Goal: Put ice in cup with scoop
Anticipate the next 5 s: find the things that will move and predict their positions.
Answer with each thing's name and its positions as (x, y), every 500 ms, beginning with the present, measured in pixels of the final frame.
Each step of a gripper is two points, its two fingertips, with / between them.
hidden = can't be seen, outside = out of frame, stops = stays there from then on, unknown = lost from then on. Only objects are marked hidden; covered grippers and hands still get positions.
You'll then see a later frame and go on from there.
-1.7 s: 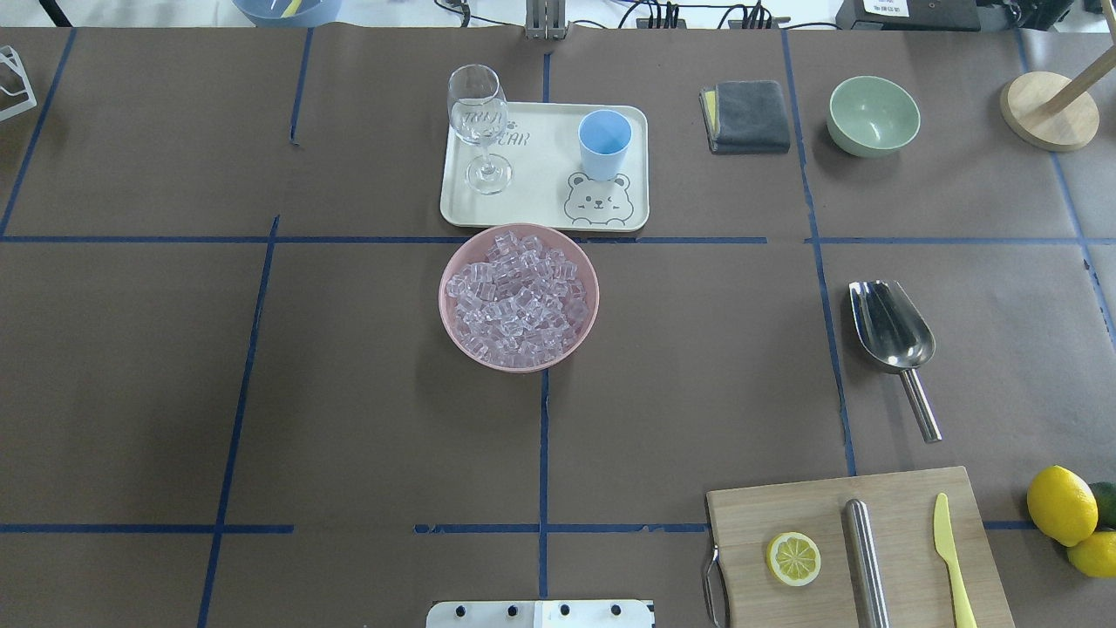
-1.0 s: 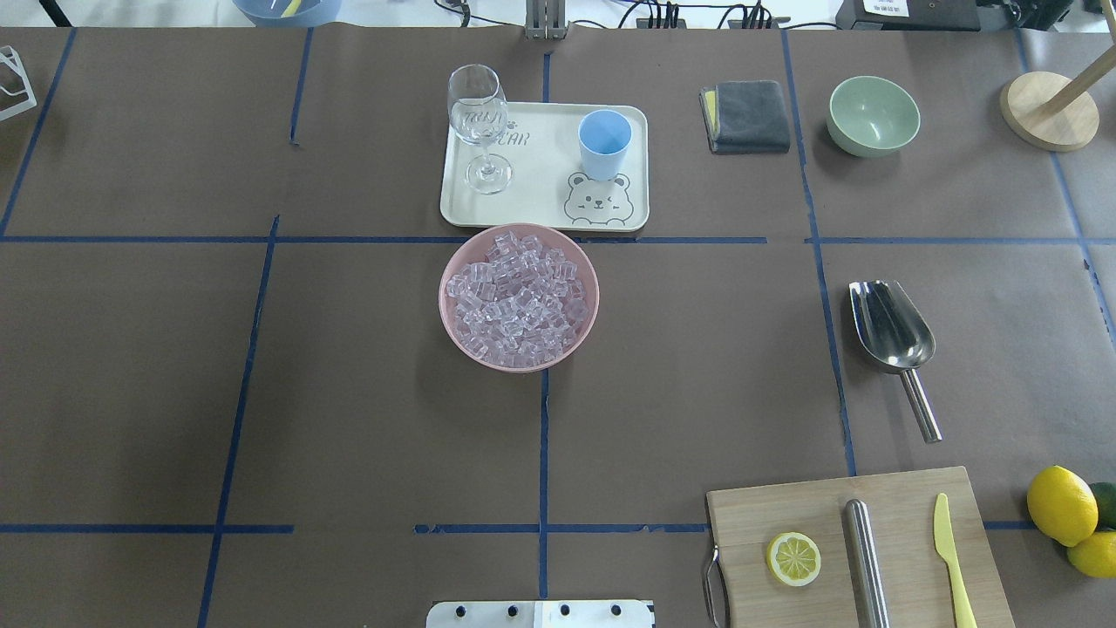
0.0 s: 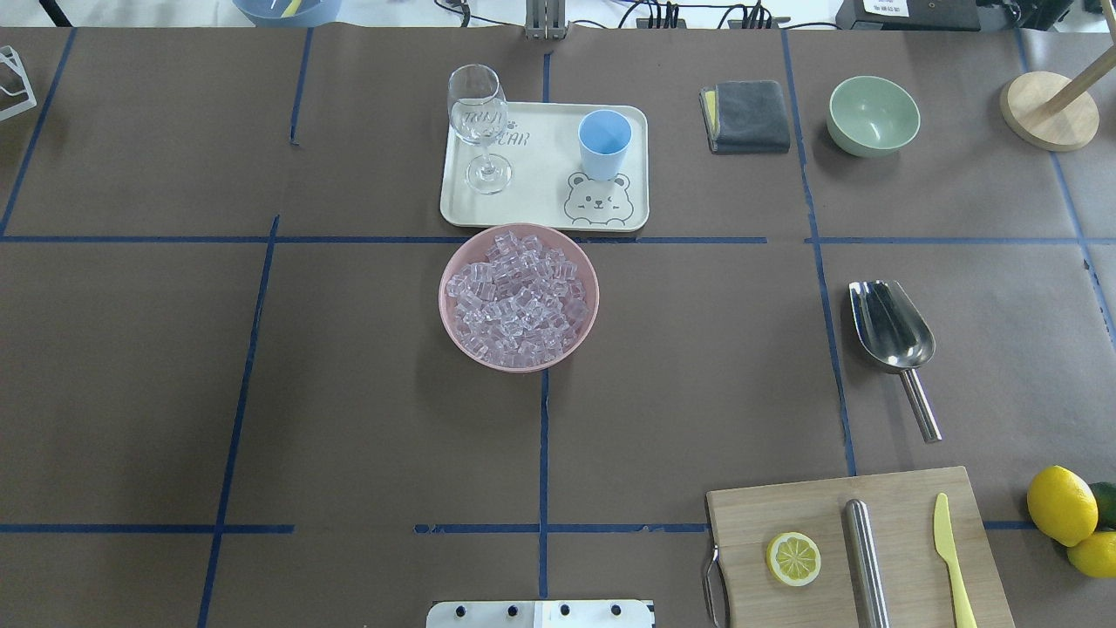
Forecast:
robot's left gripper: outside outside outside (14, 208)/(41, 257) (210, 261)/(210, 321) (358, 292)/(354, 353) (401, 287)/(398, 349) (410, 278)/(409, 340) stops
robot's right gripper: outside outside outside (1096, 247)/outside (1083, 255)/outside (1052, 257)/(1108, 247) (1020, 271)/(1076, 259) (983, 297)/(1042, 290) (927, 335)/(993, 330) (876, 380)/(945, 377) (871, 404)/(938, 405)

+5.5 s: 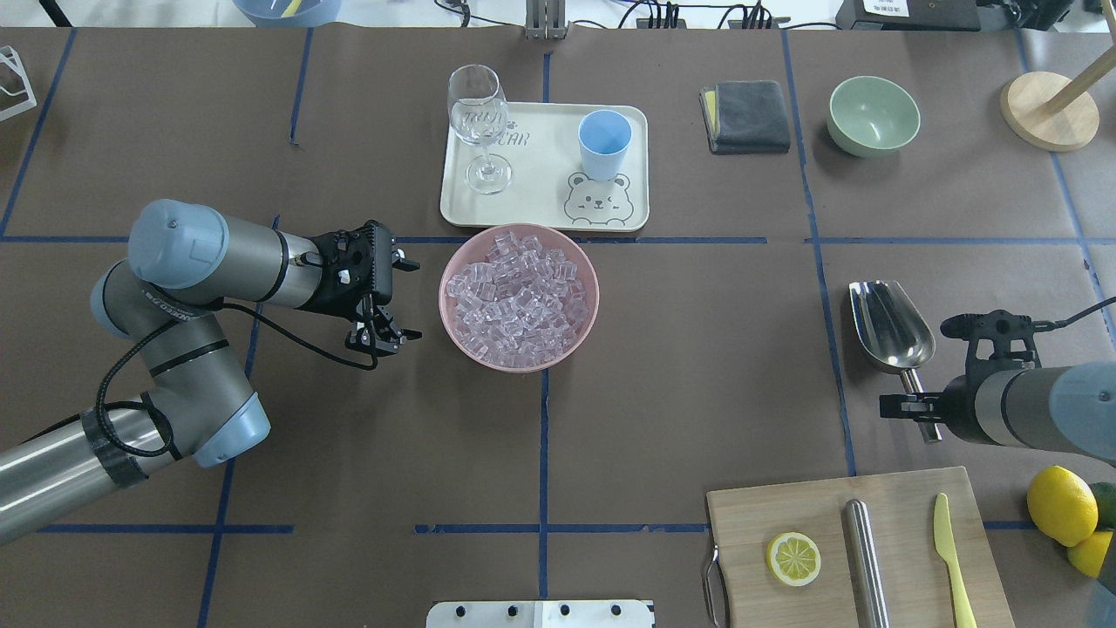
metal scoop: (895, 342) (904, 341) (895, 324) (819, 301) (742, 278) (670, 256) (646, 268) (631, 279) (612, 280) (603, 283) (587, 293)
robot's right gripper: (885, 406)/(935, 408) (919, 412)/(935, 410) (920, 395)/(935, 391) (876, 371)/(891, 365) (781, 349)/(795, 342) (722, 320)/(735, 309) (717, 317)/(728, 302) (698, 311)/(707, 294) (672, 299)/(679, 282) (662, 293)/(668, 275) (650, 306)/(655, 288)

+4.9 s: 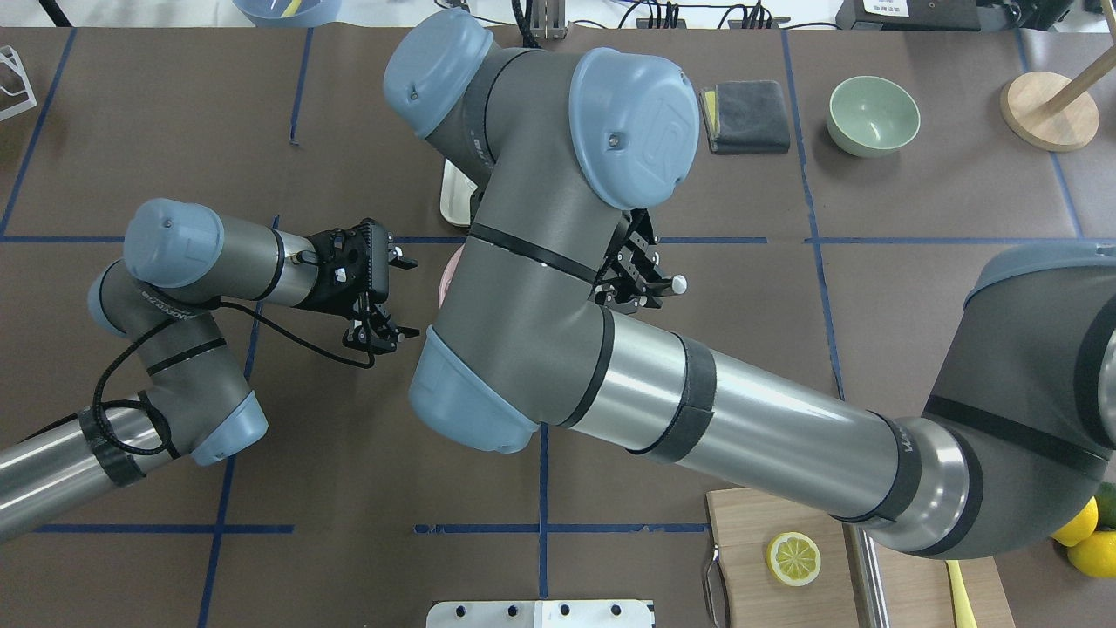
metal scoop: (589, 291) (576, 301) (568, 307) (559, 316) (557, 321) (555, 321) (553, 318) (552, 315) (554, 304) (584, 259) (625, 199)
robot's left gripper: (410, 272)/(410, 333) (409, 272)/(410, 334) (410, 272)/(410, 334) (410, 271)/(410, 333) (412, 269)/(413, 332) (411, 268)/(412, 331) (411, 268)/(412, 331) (412, 267)/(412, 330) (411, 266)/(412, 330) (403, 259)/(404, 323) (335, 240)/(338, 303)
robot's right gripper: (654, 304)/(659, 286) (641, 317)/(646, 300) (629, 324)/(633, 307) (628, 335)/(633, 319) (644, 346)/(649, 330) (633, 353)/(639, 339) (624, 353)/(631, 338) (622, 352)/(629, 338) (623, 351)/(631, 337) (643, 319)/(652, 304) (693, 259)/(704, 247)

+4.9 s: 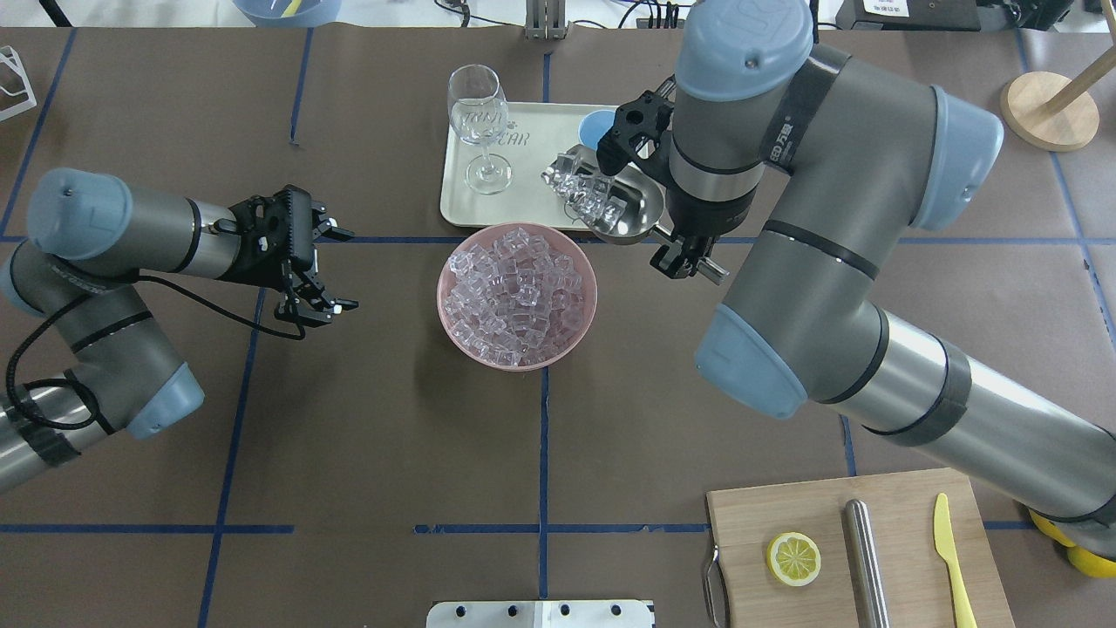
metal scoop: (621, 206) (643, 168) (657, 142) hidden hidden hidden hidden hidden (771, 148) (866, 204) (920, 262)
robot's left gripper: (351, 244)/(354, 307) (302, 235)/(304, 297) (297, 237)/(300, 298) (298, 238)/(300, 299) (299, 238)/(301, 299) (299, 237)/(301, 298) (299, 237)/(302, 299) (290, 225)/(293, 287) (236, 191)/(244, 254) (159, 165)/(166, 230) (62, 156)/(76, 218)
robot's right gripper: (685, 270)/(696, 257) (703, 227)/(715, 216) (697, 204)/(709, 194) (695, 190)/(707, 180) (717, 180)/(729, 168) (743, 168)/(753, 155) (756, 160)/(765, 146) (753, 166)/(763, 152) (813, 212)/(828, 201) (889, 285)/(908, 281) (943, 345)/(960, 343)

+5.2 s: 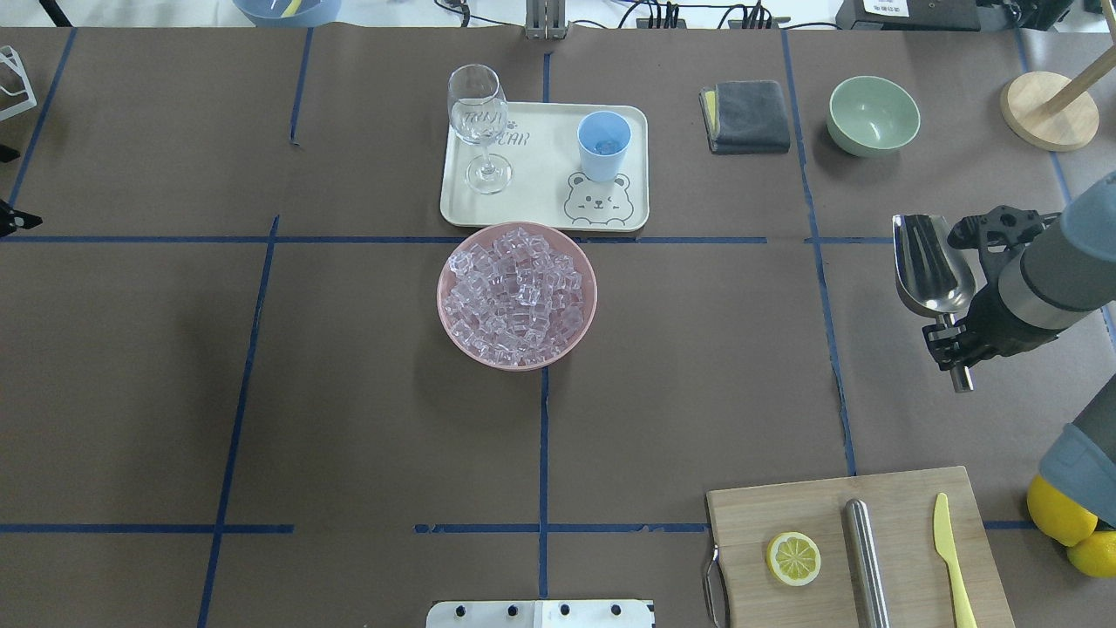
metal scoop: (933, 283) (917, 320) (912, 329) (908, 334) stops
robot's left gripper: (17, 162)/(36, 223) outside outside outside outside outside outside outside outside outside outside
robot's right gripper: (939, 364)/(956, 363) (925, 399)/(941, 397) (921, 410)/(937, 408) (920, 415)/(936, 414) (910, 423)/(928, 421) (884, 418)/(946, 412) (915, 366)/(989, 364) (1008, 330)/(1084, 325) (1097, 308)/outside outside outside

